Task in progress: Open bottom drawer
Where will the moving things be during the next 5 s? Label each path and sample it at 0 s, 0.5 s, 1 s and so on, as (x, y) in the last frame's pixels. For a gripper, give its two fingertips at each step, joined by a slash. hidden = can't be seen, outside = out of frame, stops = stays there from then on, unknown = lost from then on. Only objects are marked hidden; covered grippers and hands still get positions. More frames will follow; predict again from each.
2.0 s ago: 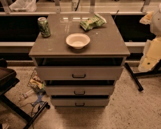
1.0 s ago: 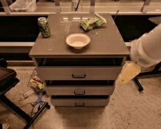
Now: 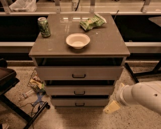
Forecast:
robot gripper with yellow fingers: (122, 83)/(104, 111) (119, 82)/(102, 109) (118, 82)/(101, 109) (115, 85)/(102, 109) (114, 90)/(105, 113) (115, 97)/(108, 121) (114, 100)/(108, 124) (111, 102)/(105, 125) (104, 102)/(99, 124) (99, 101)/(94, 121) (98, 98)/(92, 118)

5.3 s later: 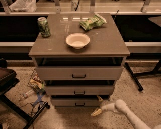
robot gripper with yellow fingers: (97, 96)/(92, 115) (97, 96)/(91, 115) (95, 95)/(89, 116) (94, 96)/(89, 116) (92, 96)/(88, 115) (89, 96)/(86, 113) (88, 97)/(86, 109) (87, 99)/(85, 105) (87, 100)/(86, 106) (87, 102)/(86, 107) (86, 102)/(86, 107)

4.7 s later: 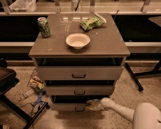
grey drawer with black handle: (80, 103) (80, 104) (80, 105) (80, 106) (80, 108) (80, 109) (80, 109) (80, 112) stops
robot gripper with yellow fingers: (87, 102)/(86, 107) (86, 103)/(86, 108) (87, 105)/(87, 110) (88, 108)/(88, 113) (90, 111)/(89, 116) (91, 113)/(90, 118) (91, 114)/(90, 119) (91, 120)/(91, 126) (92, 121)/(91, 126) (91, 122)/(90, 126) (90, 123)/(89, 125)

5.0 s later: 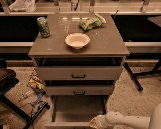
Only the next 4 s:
grey drawer with black handle: (79, 113) (79, 113) (79, 113) (79, 114) (79, 115) (79, 115) (80, 116) (80, 118) (80, 119)
robot gripper with yellow fingers: (90, 123)/(89, 125) (88, 121)/(87, 123) (85, 118)/(85, 121) (84, 118)/(84, 120) (84, 120)/(84, 122) (85, 122)/(84, 125) (85, 125)/(85, 127) (86, 126)/(85, 128) (86, 128)/(86, 128)

